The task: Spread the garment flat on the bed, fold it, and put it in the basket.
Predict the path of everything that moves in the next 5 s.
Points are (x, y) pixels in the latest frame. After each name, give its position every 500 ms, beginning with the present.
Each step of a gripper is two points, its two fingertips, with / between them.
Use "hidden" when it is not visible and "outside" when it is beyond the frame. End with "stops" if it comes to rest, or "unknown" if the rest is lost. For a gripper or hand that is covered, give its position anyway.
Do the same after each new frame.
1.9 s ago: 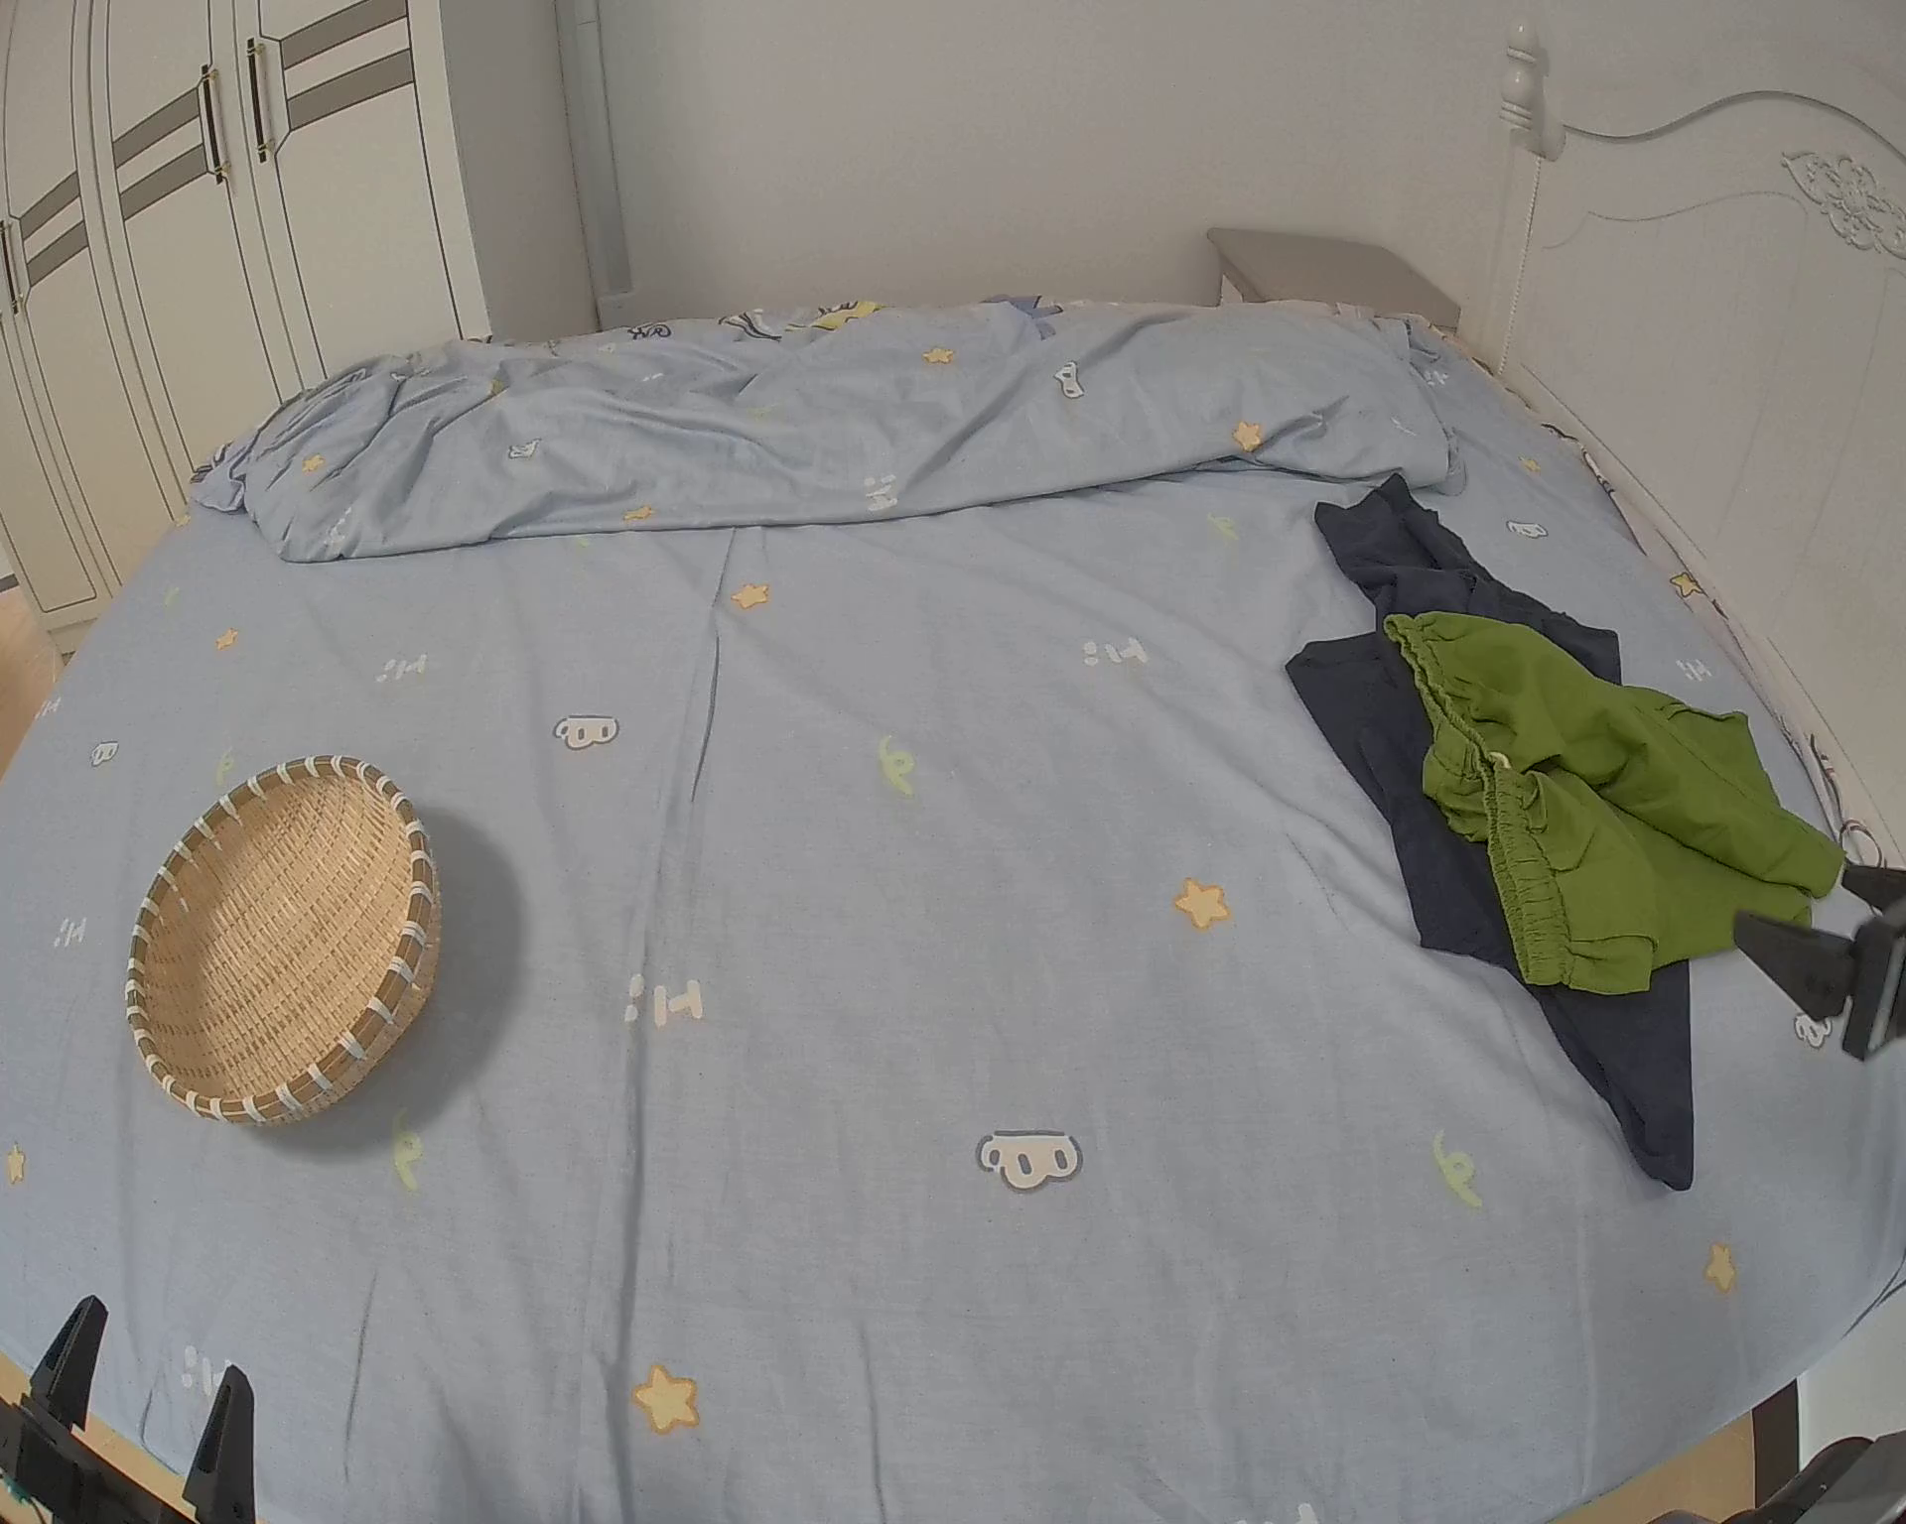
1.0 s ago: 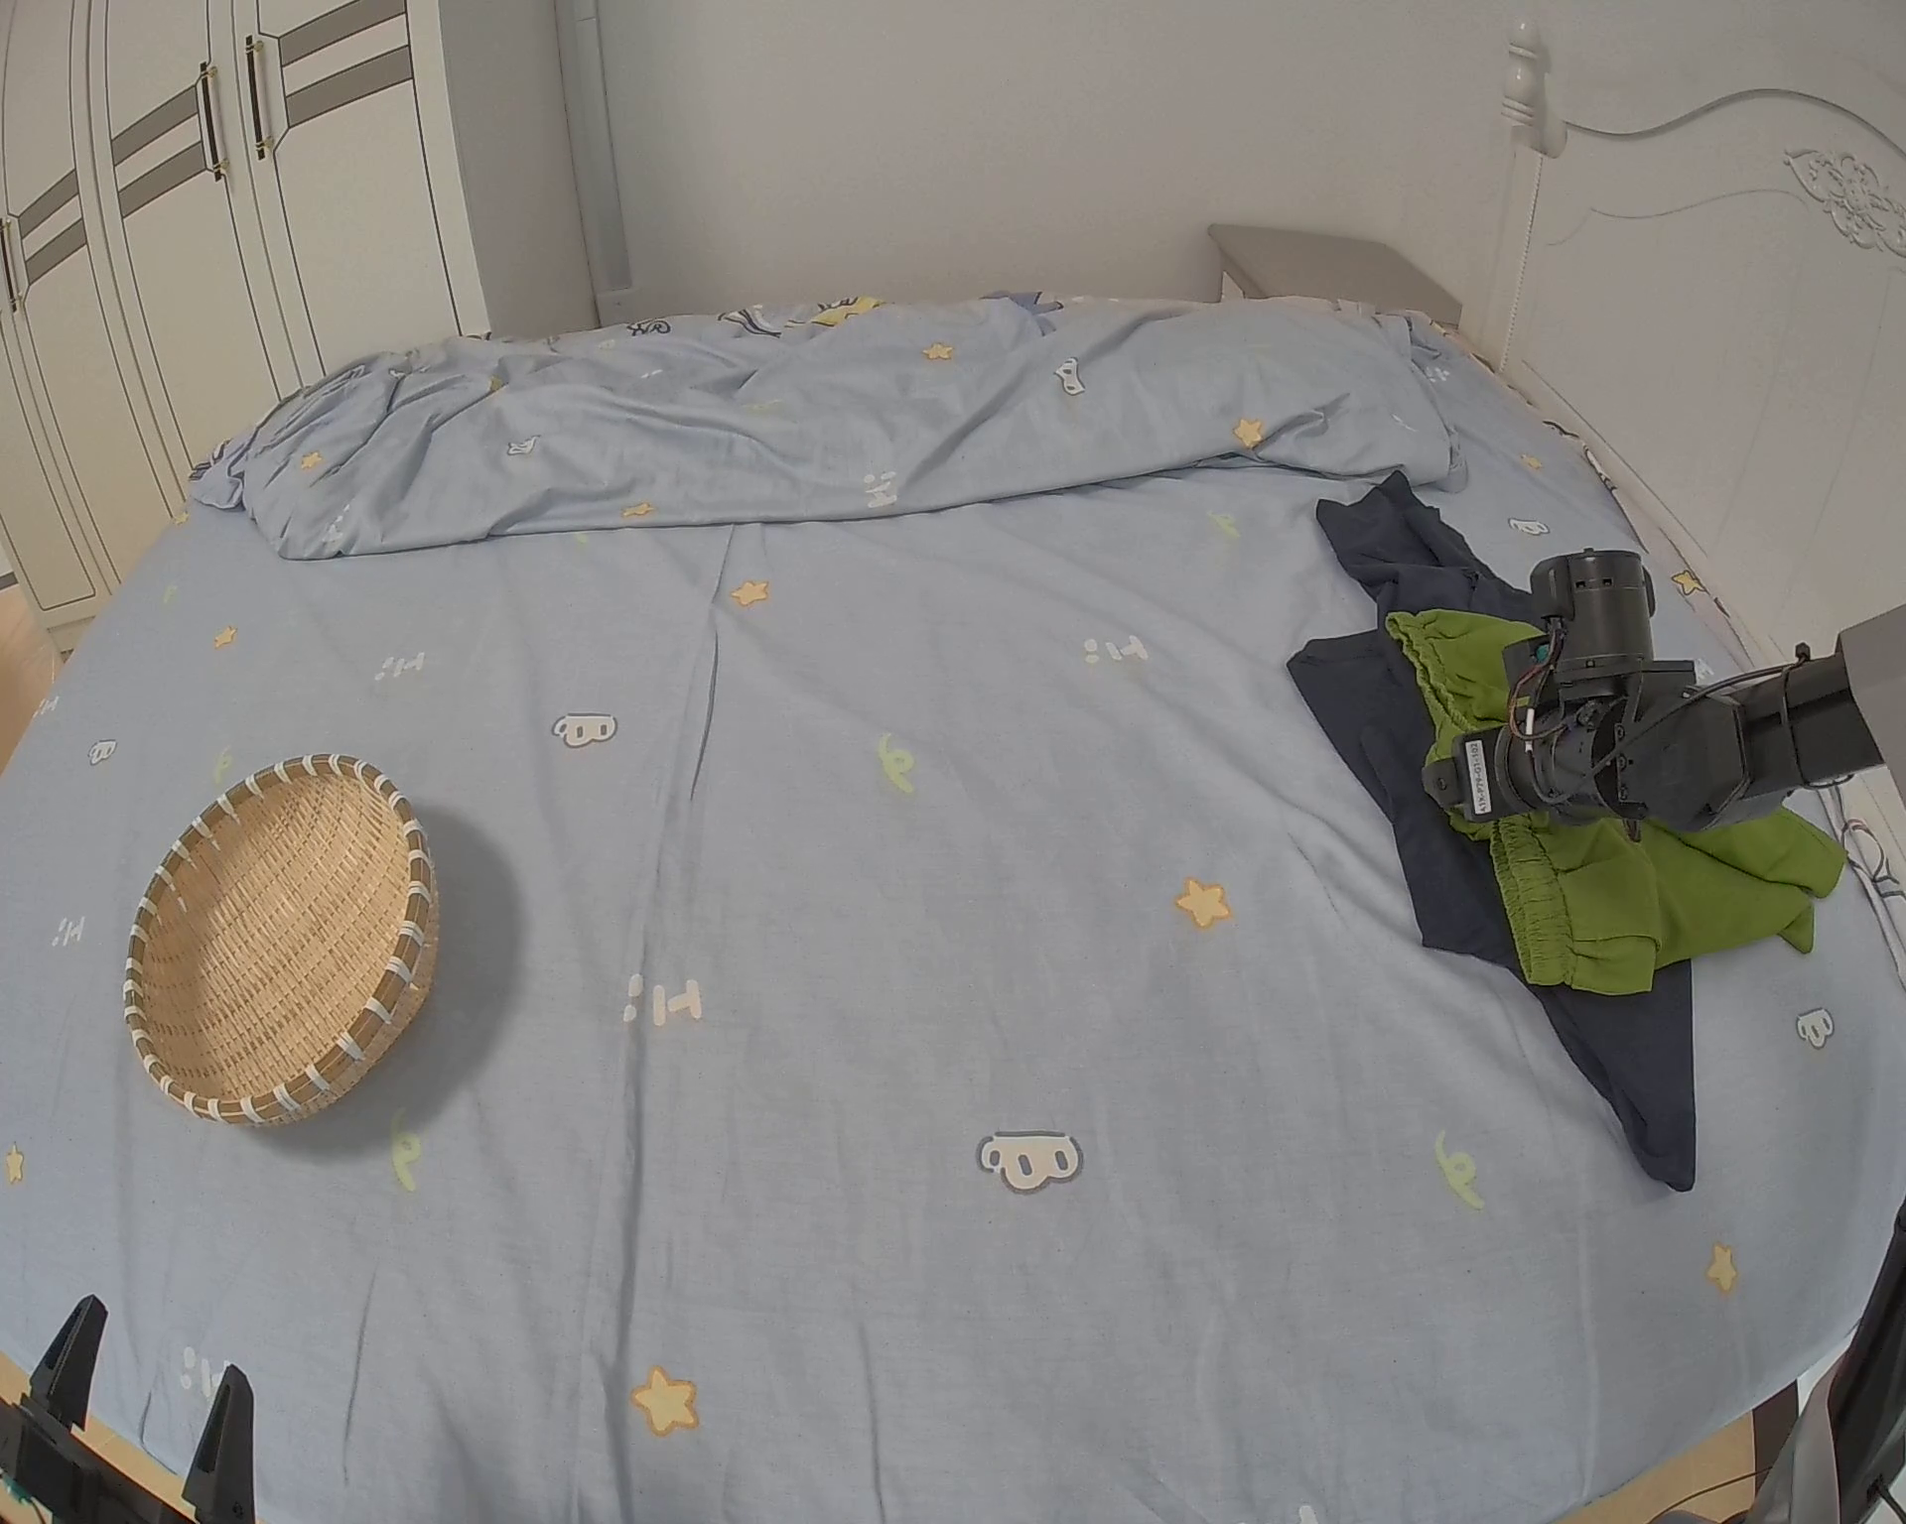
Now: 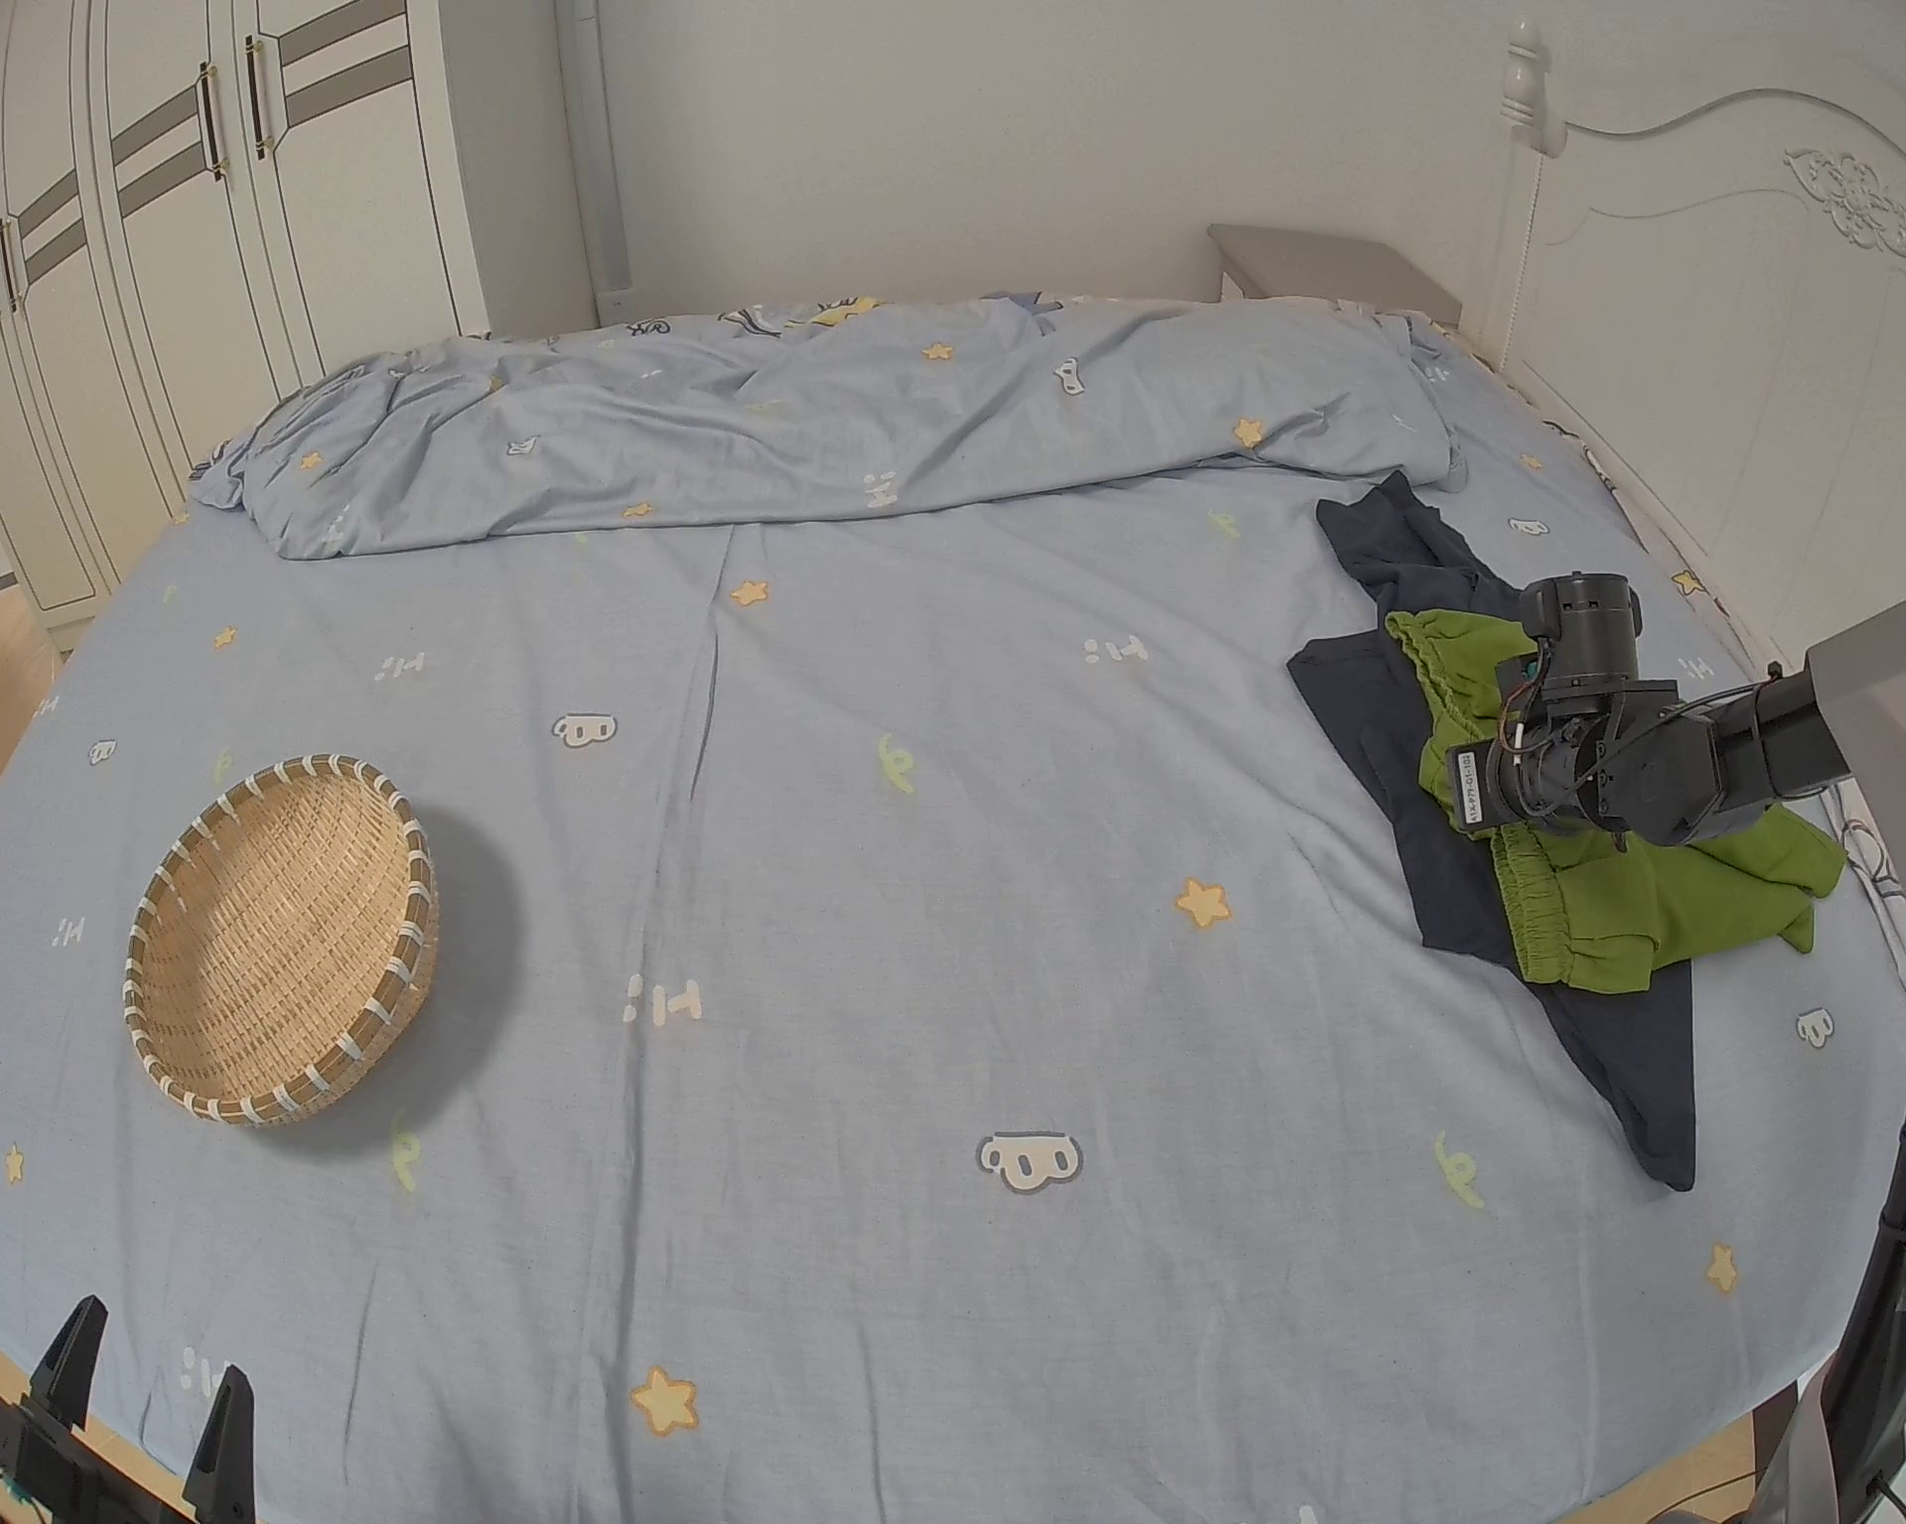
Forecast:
green drawstring shorts: (1608, 804) (1478, 859) (1314, 943) (1142, 1049) (1073, 1100) stops
robot's left gripper: (102, 1296)/(241, 1368) (102, 1295)/(240, 1368) (102, 1295)/(241, 1368) (102, 1295)/(241, 1368) (102, 1295)/(241, 1368) (102, 1295)/(241, 1369) (100, 1292)/(239, 1367) (16, 1154)/(20, 1160) (360, 1216)/(424, 1263) (604, 1418)/(703, 1510) (690, 1407)/(807, 1484)
robot's right gripper: (1480, 771)/(1492, 768) (1351, 775)/(1365, 771) (1020, 788)/(1043, 782) (882, 880)/(907, 872) (711, 987)/(940, 909) (957, 997)/(1154, 934) (1337, 994)/(1464, 973) (1396, 977)/(1515, 959) (1415, 1005)/(1532, 982) (1424, 1041)/(1540, 1014) (1424, 1048)/(1541, 1020)

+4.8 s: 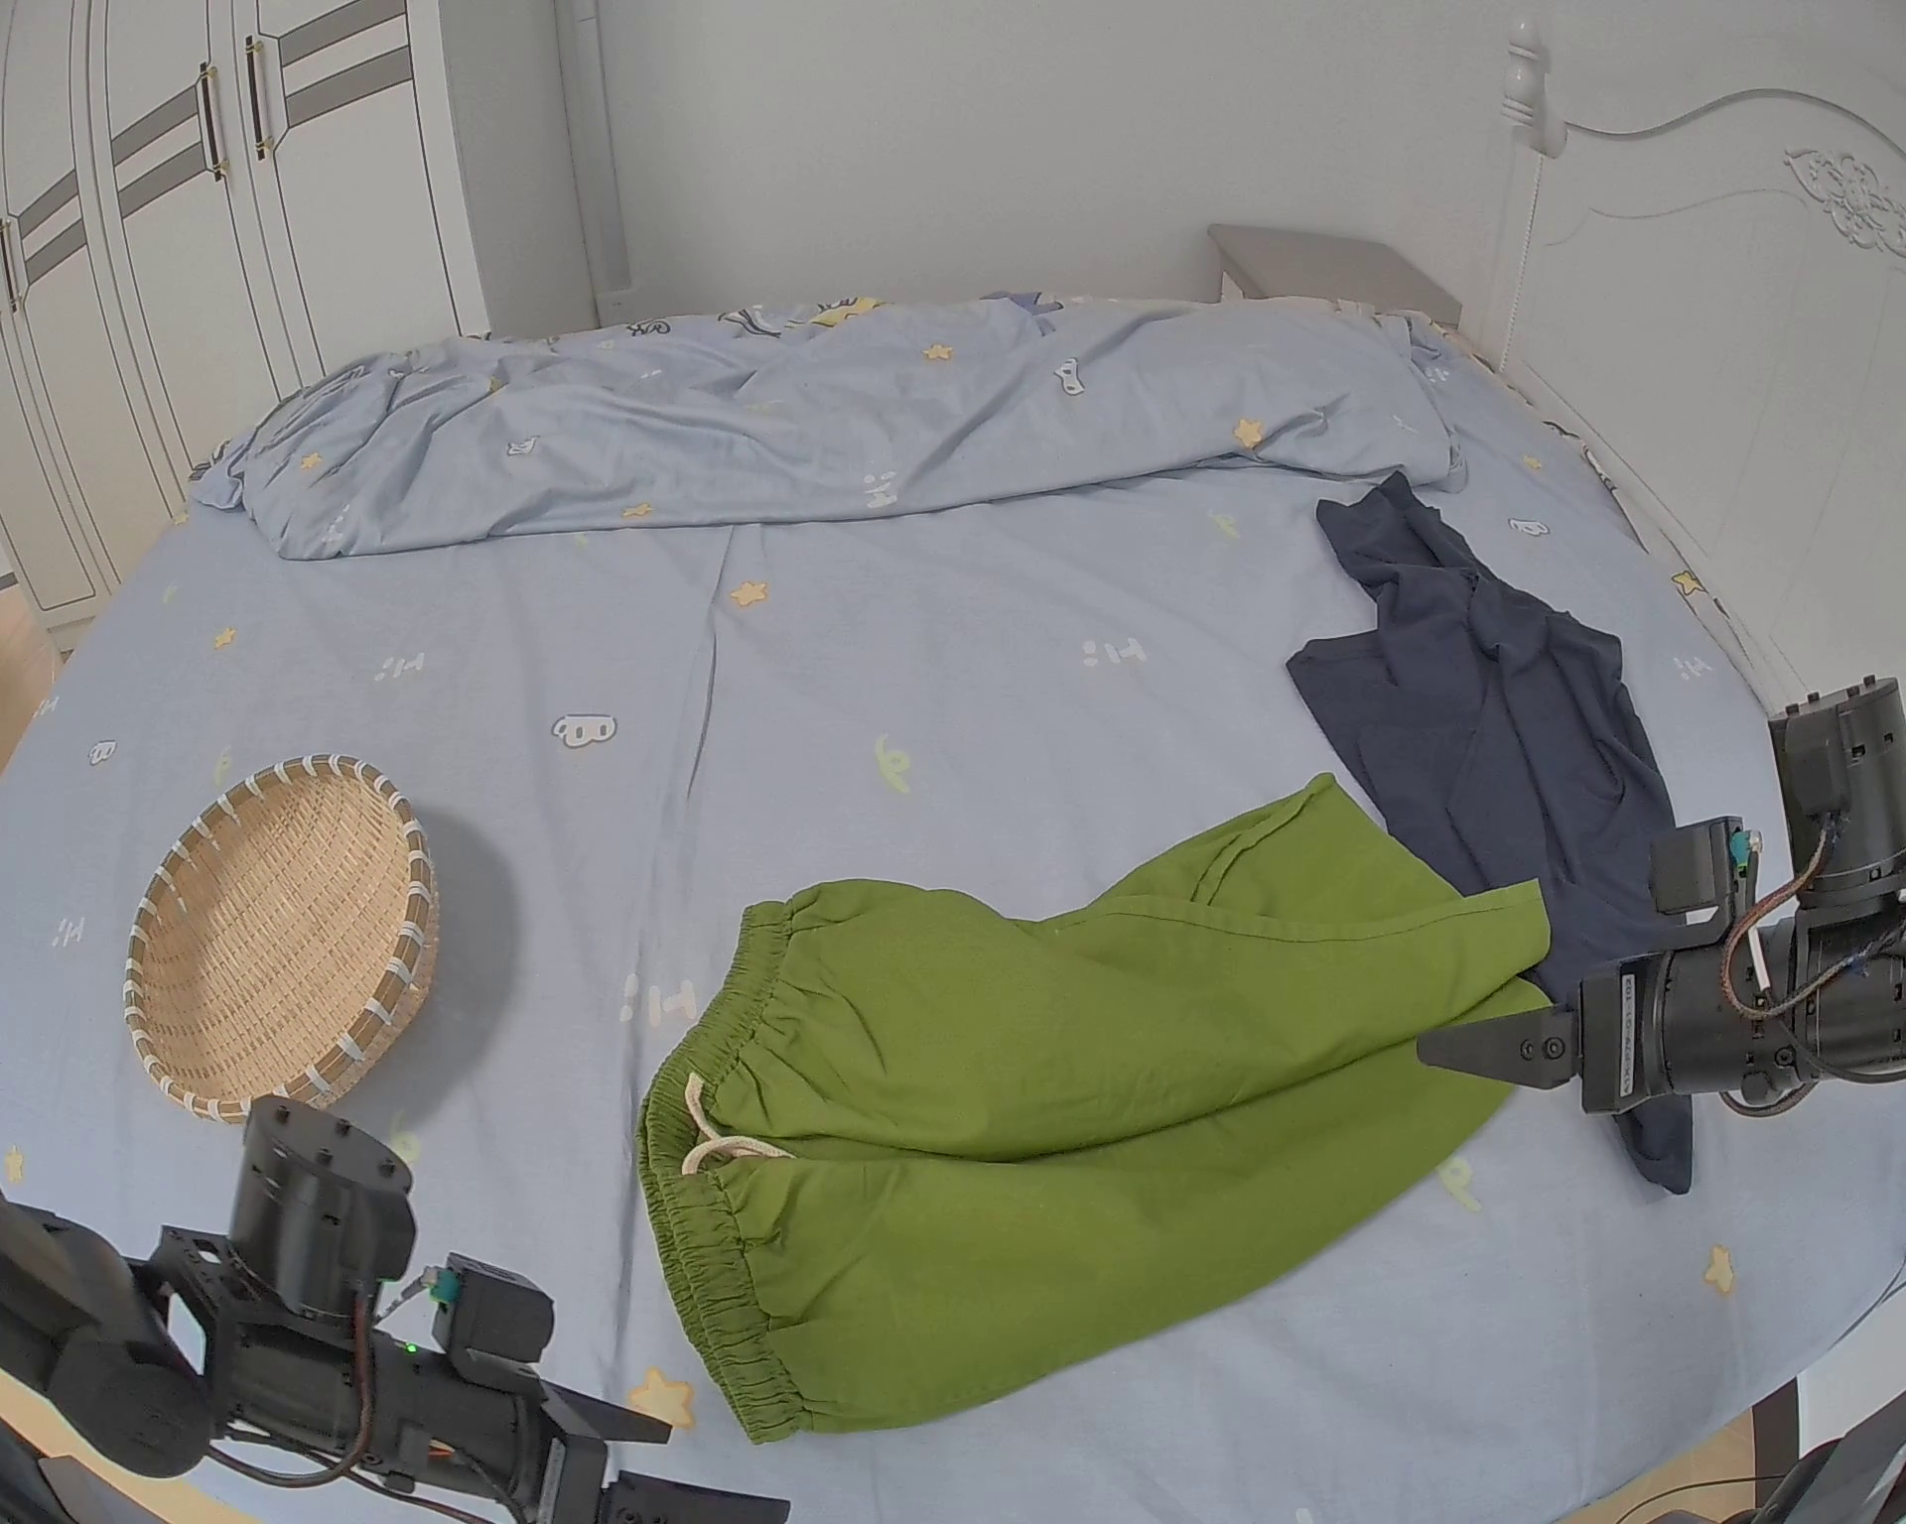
green drawstring shorts: (1066, 1107) (1064, 1111) (1062, 1114) (1040, 1126) (1002, 1138) (992, 1138) (992, 1137) (992, 1137) (992, 1137) (992, 1141) (985, 1190)
robot's left gripper: (668, 1424)/(779, 1507) (714, 1387)/(834, 1457) (777, 1398)/(789, 1405) (659, 1414)/(670, 1419) (555, 1392)/(565, 1395) (541, 1368)/(550, 1368) (541, 1366)/(550, 1366) (541, 1365)/(550, 1365) (541, 1365)/(550, 1365) (525, 1357)/(534, 1357) (487, 1369)/(497, 1371)
robot's right gripper: (1424, 1047)/(1541, 1019) (1425, 1049)/(1541, 1021) (1424, 1052)/(1541, 1025) (1422, 1067)/(1537, 1039) (1477, 1114)/(1565, 1112) (1474, 1196)/(1530, 1202) (1450, 1189)/(1496, 1201) (1432, 1189)/(1479, 1200) (1450, 1193)/(1459, 1195) (1465, 1206)/(1469, 1207) (1493, 1317)/(1499, 1316)

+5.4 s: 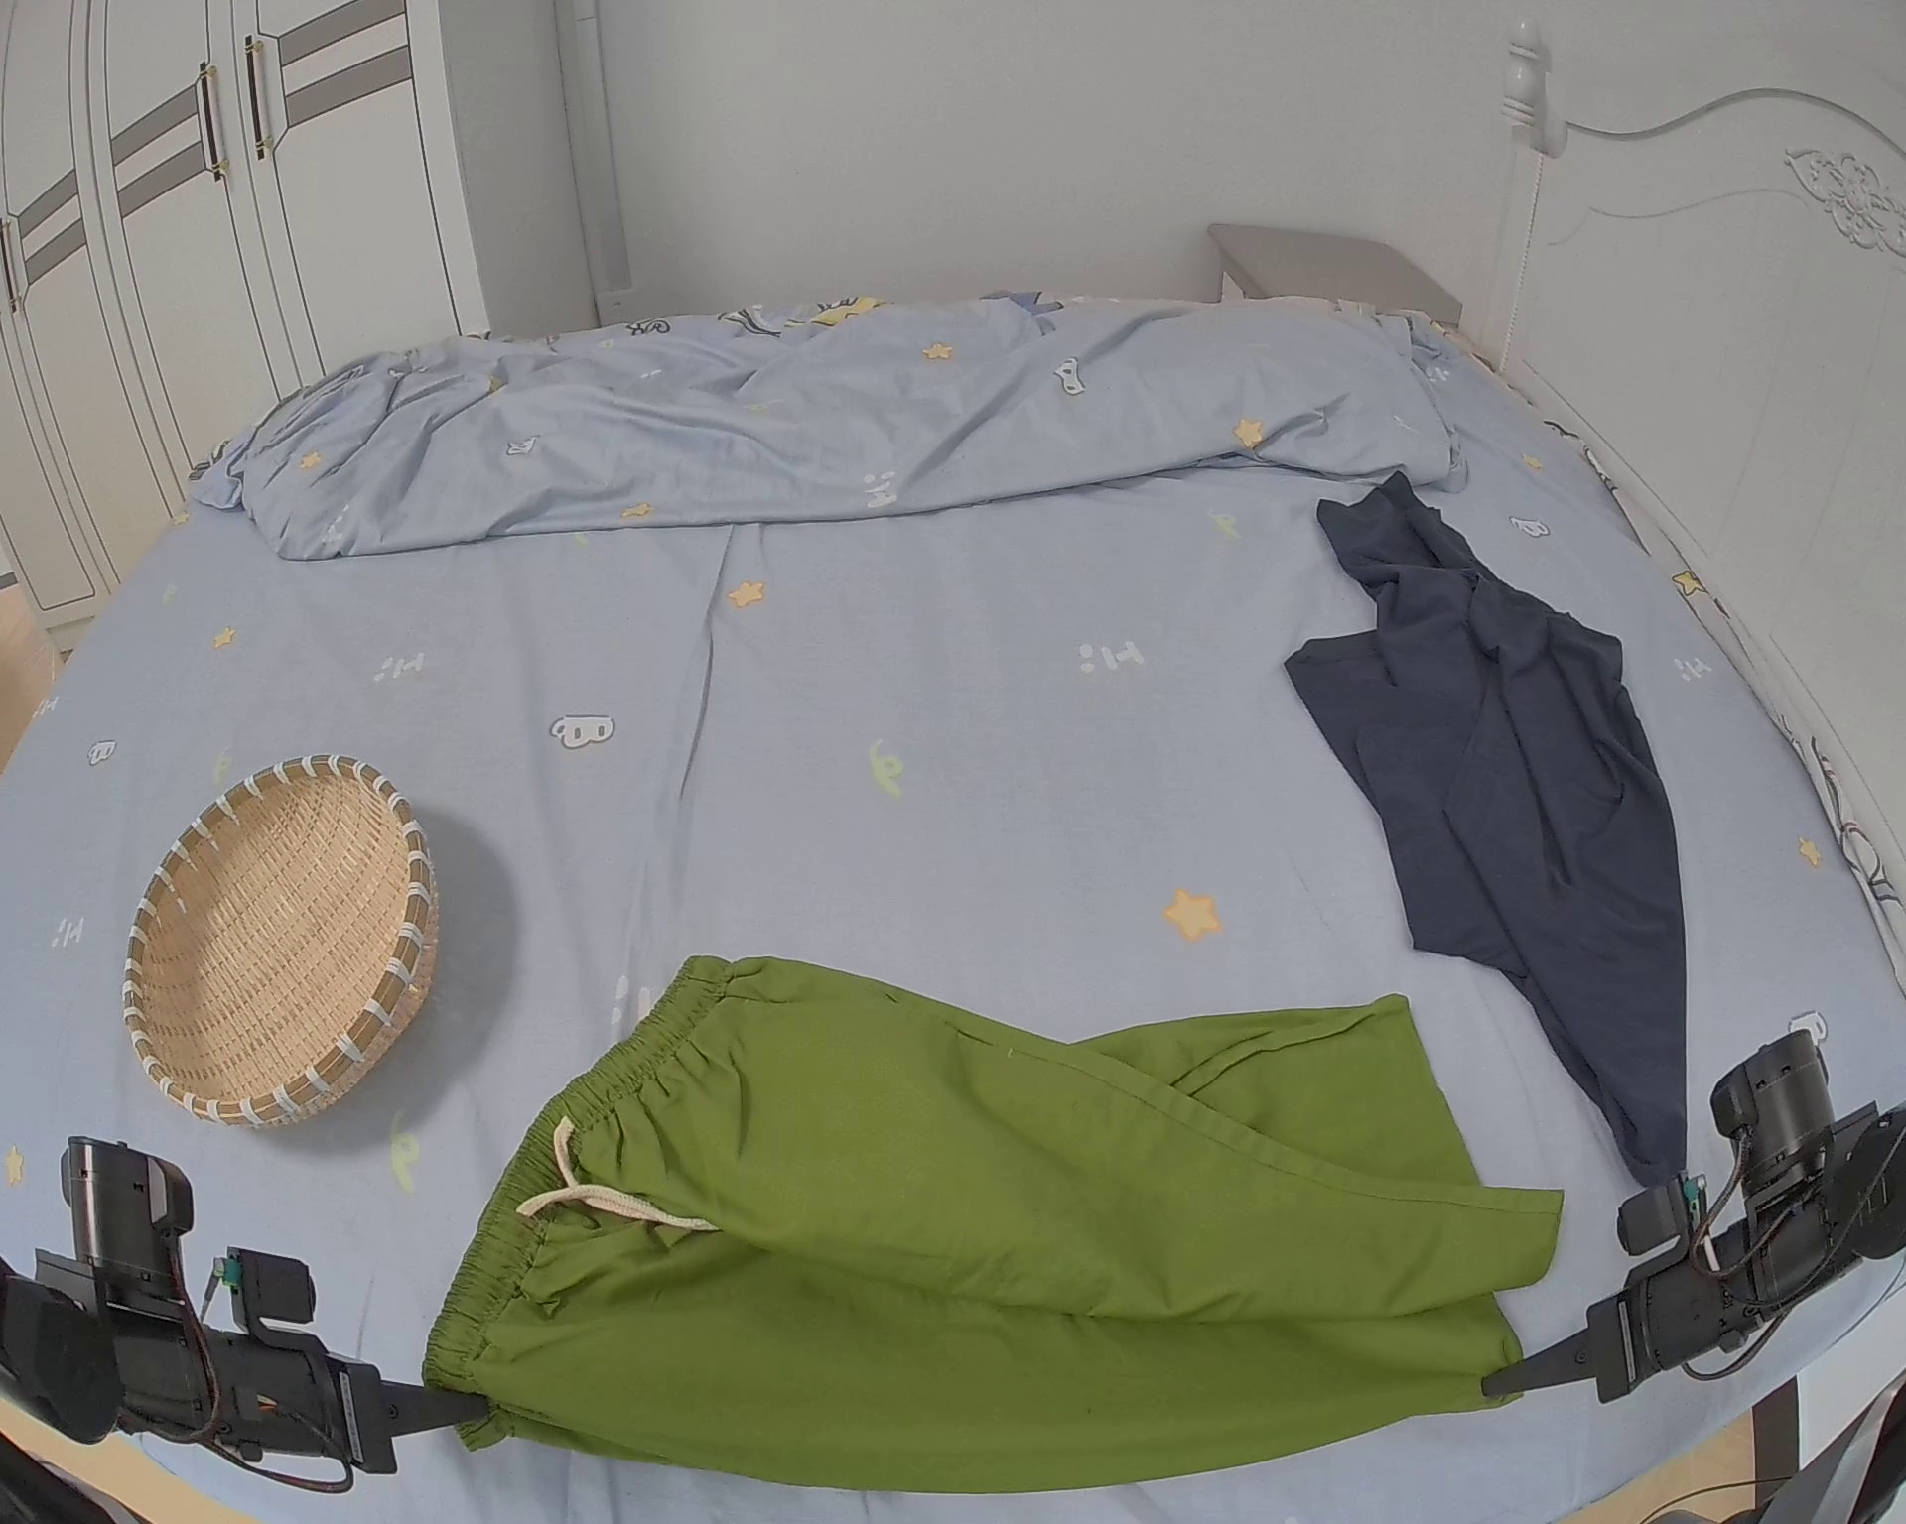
robot's left gripper: (466, 1395)/(476, 1398) (456, 1414)/(528, 1434) (405, 1344)/(501, 1368) (390, 1024)/(496, 992) (582, 879)/(697, 830) (657, 983)/(775, 953) (673, 1005)/(792, 977) (714, 995)/(725, 992) (668, 957)/(680, 954) stops
robot's right gripper: (1494, 1384)/(1500, 1381) (1477, 1407)/(1515, 1387) (1479, 1372)/(1550, 1329) (1538, 1173)/(1607, 1139) (1530, 1057)/(1599, 1035) (1510, 1081)/(1580, 1058) (1506, 1089)/(1575, 1065) (1500, 1100)/(1569, 1075) (1512, 1157)/(1581, 1134) (1491, 1254)/(1563, 1230) (1458, 1243)/(1533, 1220)

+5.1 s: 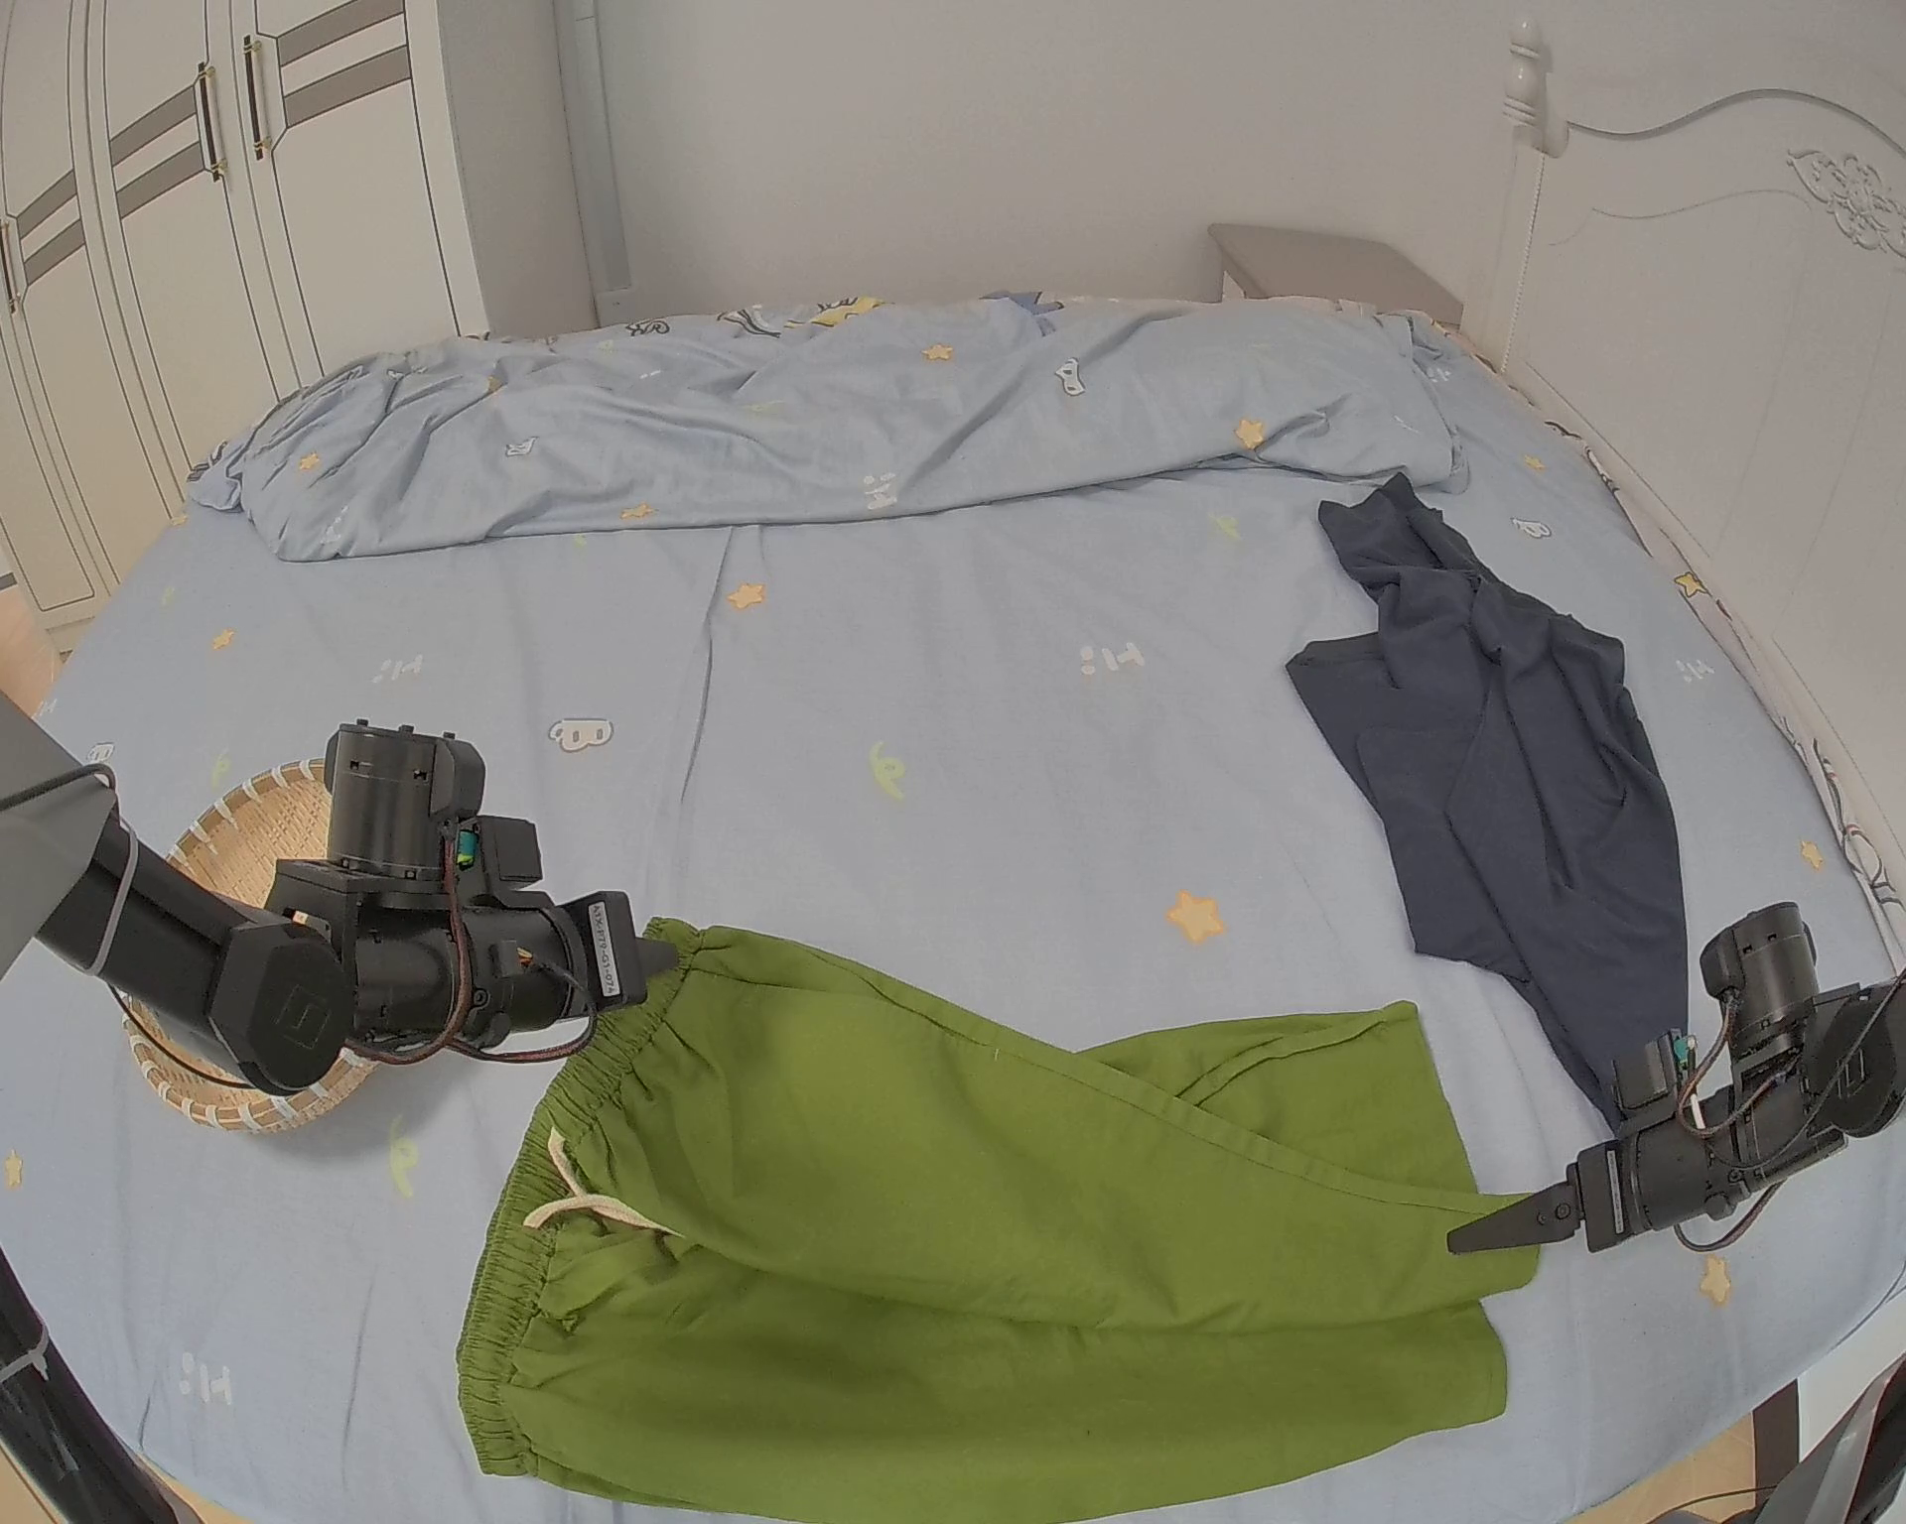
green drawstring shorts: (968, 1241) (970, 1223) (973, 1204) (970, 1175) (965, 1140) (965, 1119) (965, 1094) (965, 1086) (965, 1072) (965, 1079) (965, 1107)
robot's left gripper: (660, 955)/(672, 952) (660, 954)/(672, 951) (589, 907)/(600, 904) (523, 876)/(534, 871) (501, 870)/(512, 865) (472, 857)/(482, 851) (462, 826)/(472, 820) (490, 826)/(500, 822) (488, 802)/(498, 798) (493, 813)/(503, 810) (457, 808)/(568, 776)
robot's right gripper: (1454, 1242)/(1528, 1220) (1488, 1236)/(1493, 1235) (1454, 1064)/(1461, 1061) (1372, 858)/(1381, 853) (1427, 777)/(1436, 772) (1374, 710)/(1384, 708) (1269, 657)/(1279, 655) (1257, 661)/(1266, 659) (1264, 675)/(1272, 673) (1269, 698)/(1278, 695) (1209, 724)/(1321, 691)

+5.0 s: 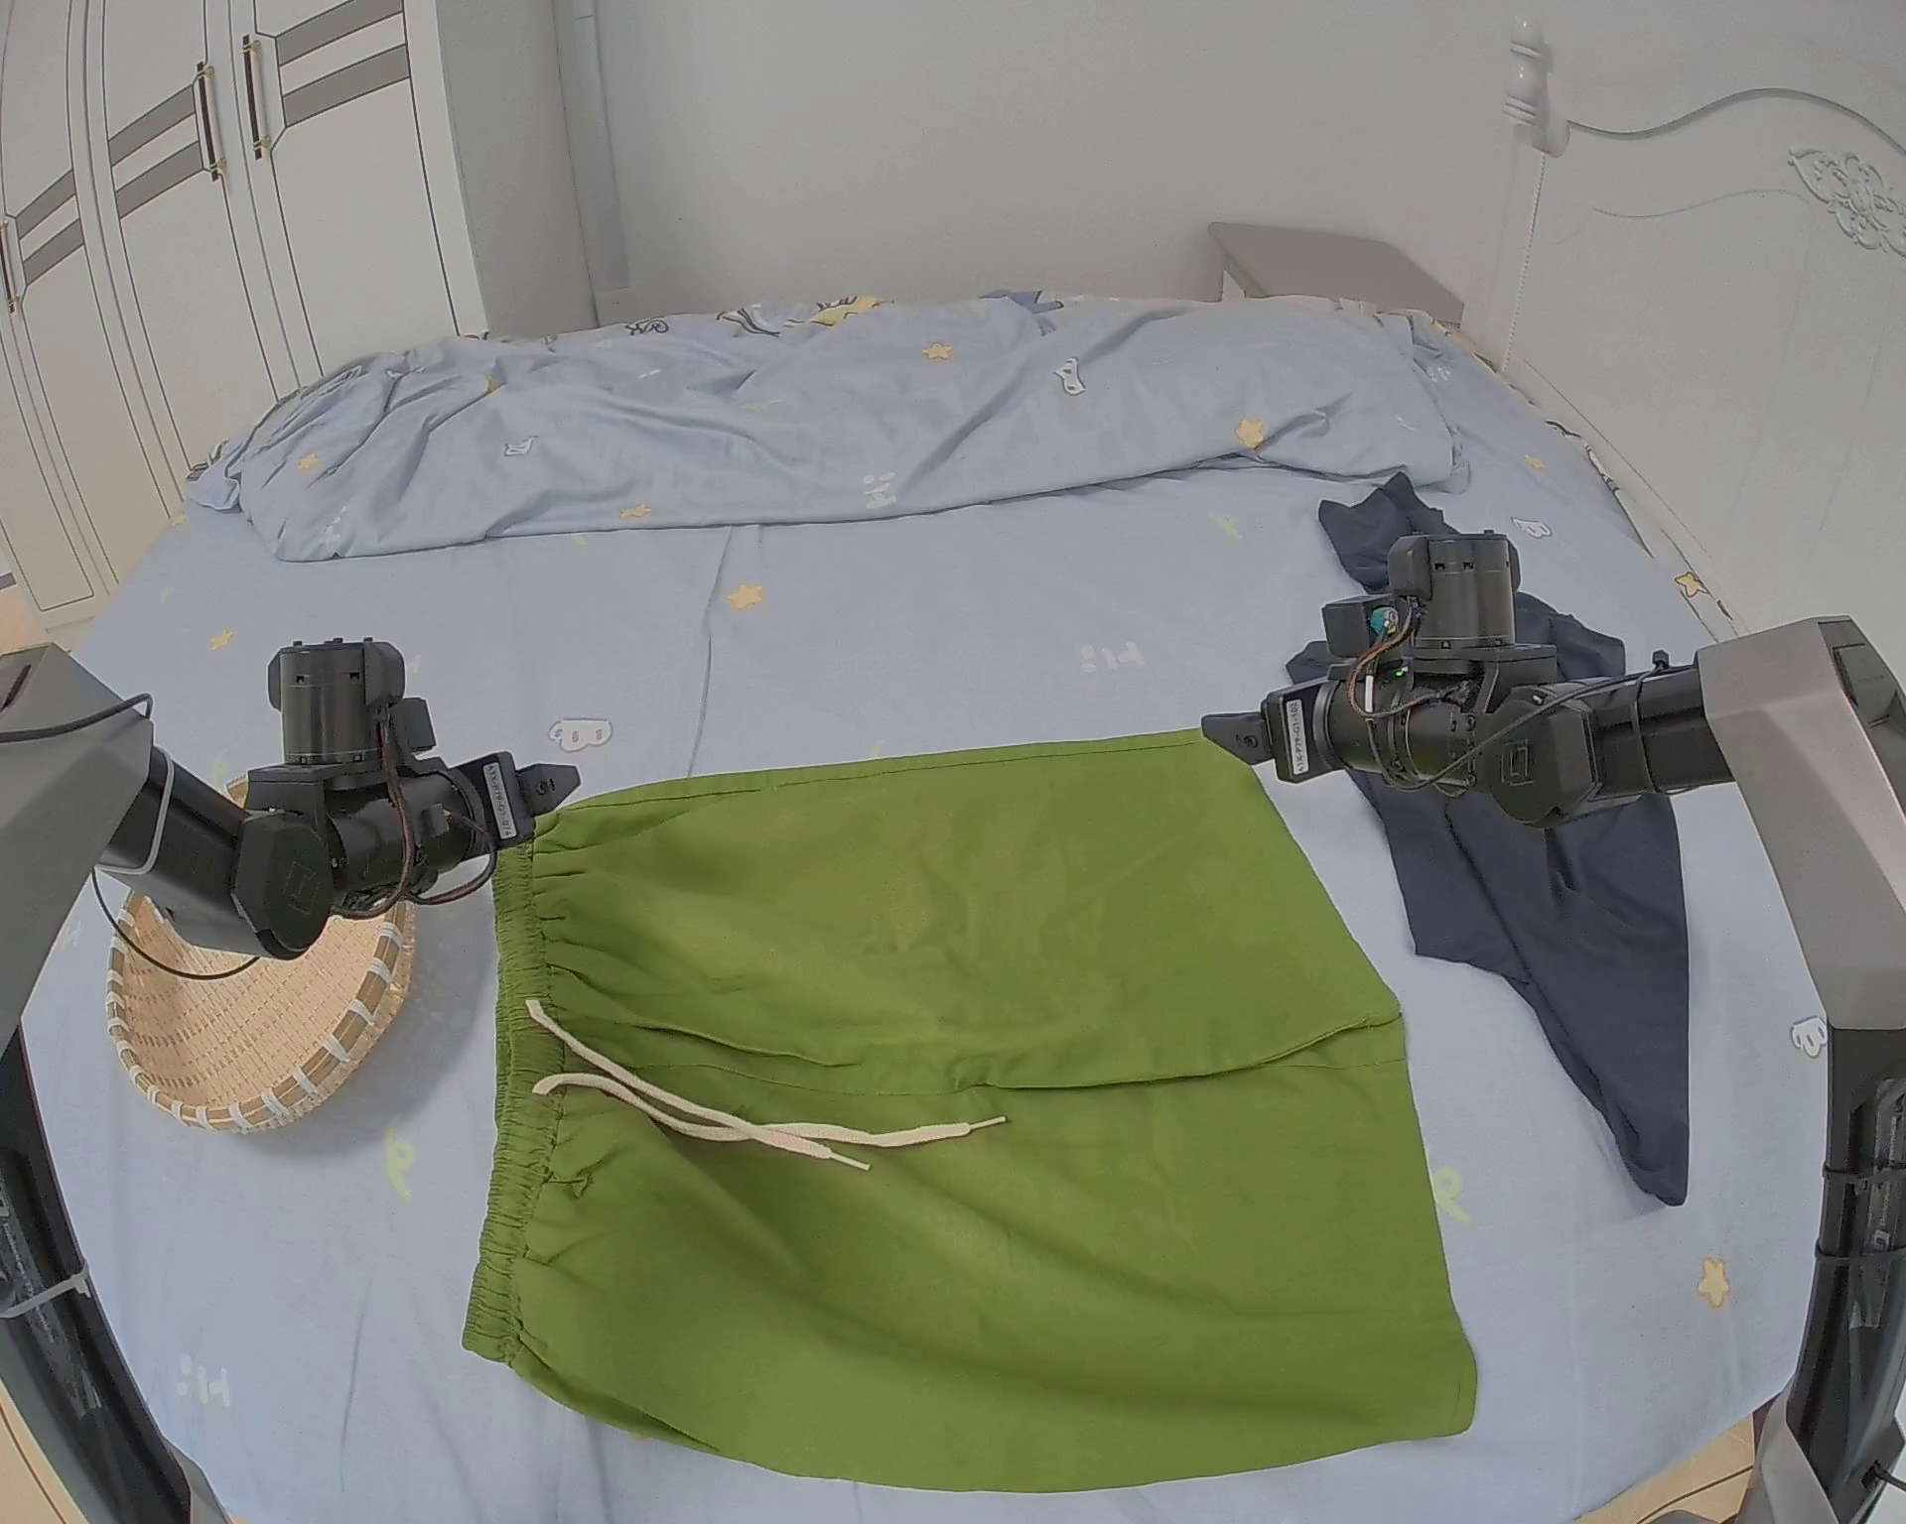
robot's left gripper: (457, 808)/(568, 776) (460, 817)/(577, 764) (467, 1176)/(562, 1120) (462, 1357)/(552, 1329) (467, 1356)/(559, 1321) (489, 1325)/(573, 1291) (512, 1337)/(521, 1334) (439, 1348)/(448, 1347) stops
robot's right gripper: (1209, 724)/(1321, 691) (1243, 724)/(1360, 711) (1344, 933)/(1454, 945) (1428, 1037)/(1530, 1048) (1431, 1049)/(1532, 1055) (1433, 1048)/(1534, 1054) (1434, 1049)/(1534, 1054) (1402, 1251)/(1506, 1222) (1370, 1456)/(1456, 1405) (1337, 1486)/(1415, 1435) (1317, 1506)/(1393, 1455)

